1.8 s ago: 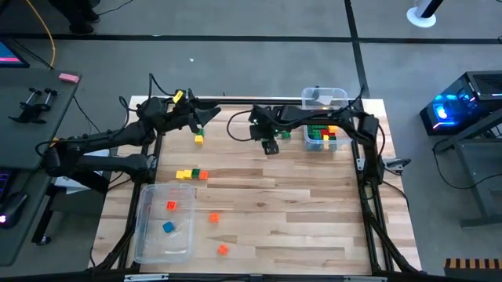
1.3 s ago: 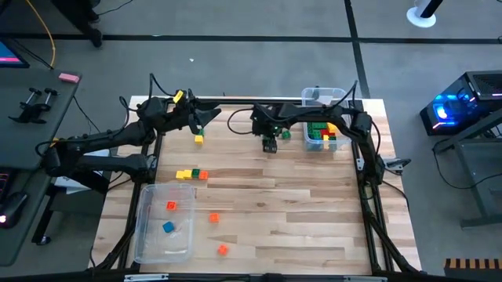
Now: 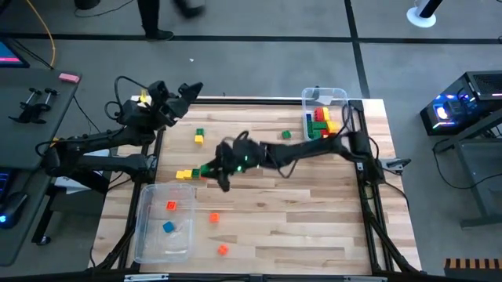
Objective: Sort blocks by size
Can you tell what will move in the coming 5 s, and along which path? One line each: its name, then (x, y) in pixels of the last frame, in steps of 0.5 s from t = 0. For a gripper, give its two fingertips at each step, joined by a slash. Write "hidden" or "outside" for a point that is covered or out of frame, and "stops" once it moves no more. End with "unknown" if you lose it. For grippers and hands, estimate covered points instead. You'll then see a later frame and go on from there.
small green block: (205, 169) (177, 191) (174, 206) (172, 213) stops
small orange block: (214, 218) (214, 218) (214, 218) (214, 218) (214, 218) (214, 218) hidden hidden hidden (202, 215) (199, 216)
robot's left gripper: (202, 84)/(195, 92) (204, 86)/(194, 90) (204, 86)/(194, 90) (204, 86)/(194, 90) (204, 86)/(194, 90) (212, 93)/(205, 95) (211, 127)/(195, 130) (202, 182)/(200, 183) (198, 194)/(198, 194) (180, 180)/(180, 180) (183, 183)/(183, 183)
robot's right gripper: (202, 172)/(203, 166) (175, 196)/(176, 189) (177, 212)/(179, 196) (211, 190)/(210, 172) (246, 218)/(248, 203) (215, 228)/(217, 211) (210, 226)/(211, 210) (212, 229)/(212, 213) (211, 224)/(212, 212) (210, 206)/(210, 206) (209, 211)/(209, 209)

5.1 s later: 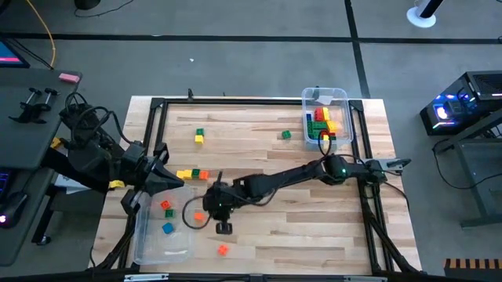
small orange block: (198, 216) (198, 216) (200, 215) (202, 215) (185, 197) (184, 225) (182, 228) stops
small orange block: (223, 250) (223, 250) (223, 250) (223, 250) (223, 250) (223, 250) hidden hidden hidden hidden (186, 219)
robot's left gripper: (183, 183)/(183, 183) (184, 182)/(184, 182) (184, 182)/(184, 182) (184, 182)/(184, 182) (185, 182)/(185, 182) (185, 182)/(185, 182) (186, 181)/(186, 181) (188, 182)/(188, 182) (188, 183)/(188, 183) (189, 178)/(189, 178) (188, 161)/(188, 161)
robot's right gripper: (210, 217)/(209, 214) (198, 224)/(200, 208) (196, 223)/(199, 210) (202, 216)/(203, 212) (185, 201)/(185, 195) (176, 219)/(177, 206) (230, 235)/(225, 221) (225, 257)/(218, 246) (225, 256)/(217, 246) (223, 248)/(220, 242) (199, 214)/(196, 206)

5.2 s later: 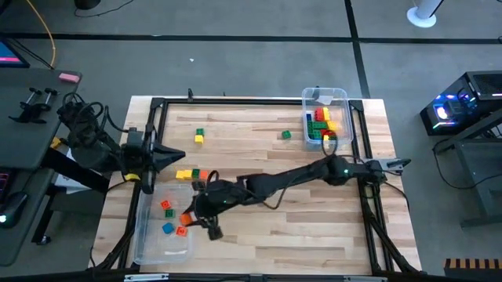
robot's left gripper: (185, 154)/(185, 154) (185, 152)/(185, 152) (189, 136)/(189, 136) (214, 131)/(214, 131) (209, 141)/(210, 141) (215, 120)/(222, 120) (196, 129)/(206, 127) (195, 130)/(205, 128) (197, 134)/(206, 133) (208, 124)/(212, 124) (180, 196)/(183, 198)
robot's right gripper: (186, 222)/(184, 213) (176, 217)/(176, 198) (209, 169)/(212, 151) (271, 174)/(274, 159) (290, 172)/(293, 159) (280, 149)/(282, 133) (274, 103)/(283, 91) (267, 95)/(276, 82) stops

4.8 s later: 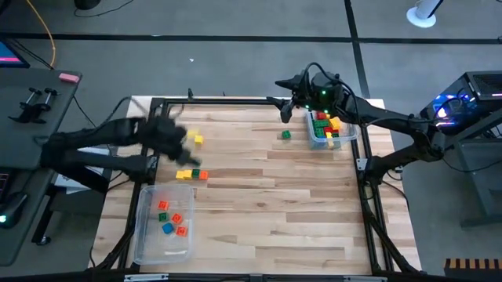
small yellow block: (180, 175) (180, 175) hidden (180, 175) (180, 175) hidden hidden hidden hidden hidden (189, 183)
robot's left gripper: (197, 160)/(199, 162) (166, 221)/(169, 225) (178, 205)/(184, 214) (180, 148)/(184, 161) (176, 161)/(176, 171) (179, 166)/(177, 176) (182, 168)/(180, 178) (181, 169)/(179, 179) (179, 170)/(177, 180) (184, 161)/(183, 164) (196, 162)/(198, 164)
robot's right gripper: (267, 97)/(275, 83) (269, 94)/(277, 80) (269, 95)/(278, 82) (271, 99)/(279, 87) (271, 100)/(279, 88) (272, 102)/(280, 90) stops

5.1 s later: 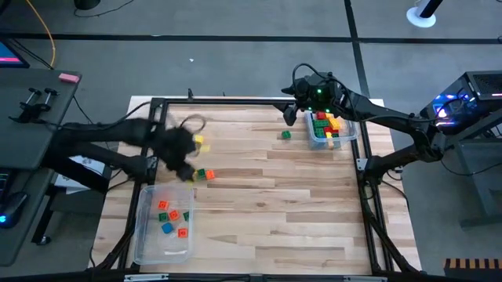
small orange block: (183, 233) (183, 233) (182, 245) stops
small orange block: (174, 215) (174, 215) (174, 208) (174, 206) (174, 206) (174, 206) (174, 206) (174, 206) hidden (172, 204) (172, 204)
small yellow block: (198, 139) (198, 139) hidden (198, 139) (198, 139) (200, 140) (198, 137) hidden hidden (175, 218) (175, 218)
small yellow block: (189, 183) (173, 213) (176, 226) stops
robot's left gripper: (190, 175)/(193, 178) (166, 211)/(172, 216) (190, 157)/(202, 161) (189, 127)/(203, 129) (193, 138)/(207, 138) (192, 141)/(205, 143) (196, 138)/(201, 139) (200, 157)/(202, 159) (170, 206)/(173, 211) (175, 192)/(182, 204) (195, 143)/(204, 154)
robot's right gripper: (273, 104)/(281, 91) (273, 103)/(281, 90) (273, 103)/(281, 90) (274, 102)/(282, 90) (275, 102)/(283, 89) (275, 103)/(284, 90) (275, 103)/(284, 90) (273, 105)/(282, 92) (264, 103)/(270, 90) (261, 120)/(265, 108) (278, 134)/(285, 123)

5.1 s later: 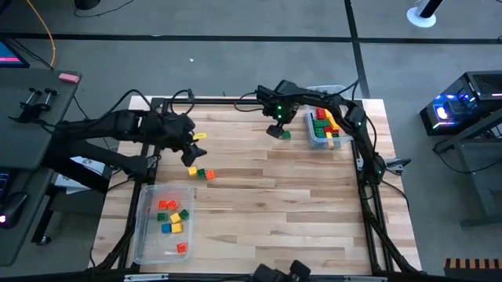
small green block: (286, 135) (286, 135) (286, 135) (286, 135) (286, 134) (283, 135) hidden hidden (184, 190) (171, 199) (168, 214)
robot's left gripper: (198, 141)/(206, 152) (202, 141)/(209, 153) (202, 140)/(208, 153) (202, 140)/(208, 153) (202, 139)/(208, 153) (202, 138)/(208, 151) (190, 91)/(197, 109) (178, 93)/(180, 105) (196, 97)/(194, 102) (203, 97)/(202, 101) (199, 96)/(197, 101)
robot's right gripper: (279, 135)/(286, 125) (283, 134)/(292, 124) (279, 136)/(290, 128) (284, 141)/(294, 133) (279, 139)/(290, 132) (282, 139)/(287, 136) (248, 130)/(252, 127) (196, 179)/(197, 173) (181, 196)/(181, 190) (169, 205)/(170, 198) (172, 201)/(173, 184)

